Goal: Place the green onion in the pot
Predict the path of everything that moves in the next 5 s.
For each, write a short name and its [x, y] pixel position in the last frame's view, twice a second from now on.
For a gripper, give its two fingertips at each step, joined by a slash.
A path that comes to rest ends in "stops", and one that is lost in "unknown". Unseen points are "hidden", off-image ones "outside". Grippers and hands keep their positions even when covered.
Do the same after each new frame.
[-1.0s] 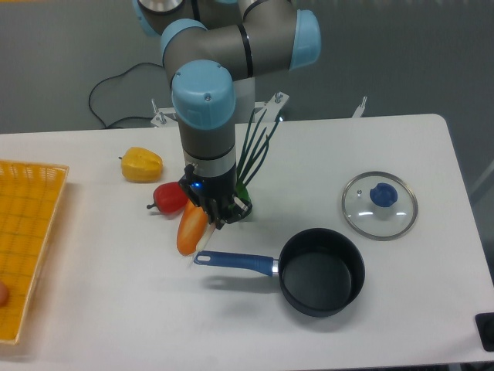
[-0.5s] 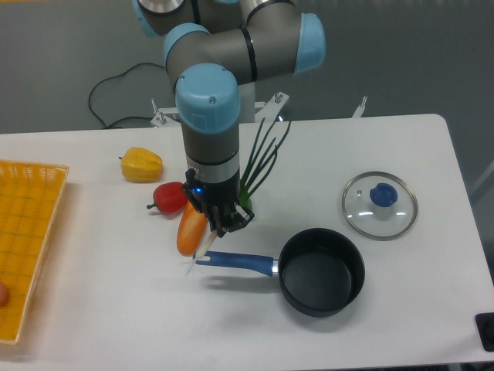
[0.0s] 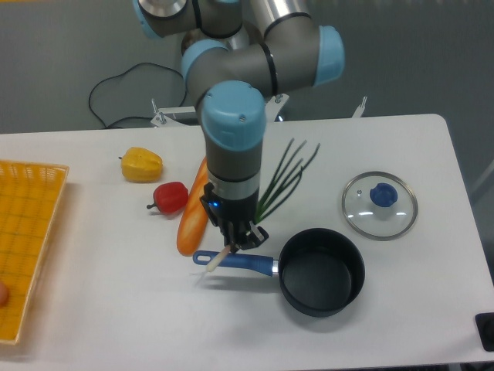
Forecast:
green onion: [265, 205] [288, 240] [304, 261] [299, 277] [289, 288] [279, 298] [294, 291] [309, 284] [311, 279] [290, 291] [288, 291]
gripper: [242, 248]/[234, 241] [262, 280]/[255, 272] [276, 292]/[270, 282] [262, 306]/[256, 296] [244, 316]/[239, 305] [247, 315]/[242, 305] [268, 302]/[263, 292] [284, 295]/[279, 286] [292, 292]/[287, 282] [295, 290]/[288, 278] [302, 299]/[282, 265]

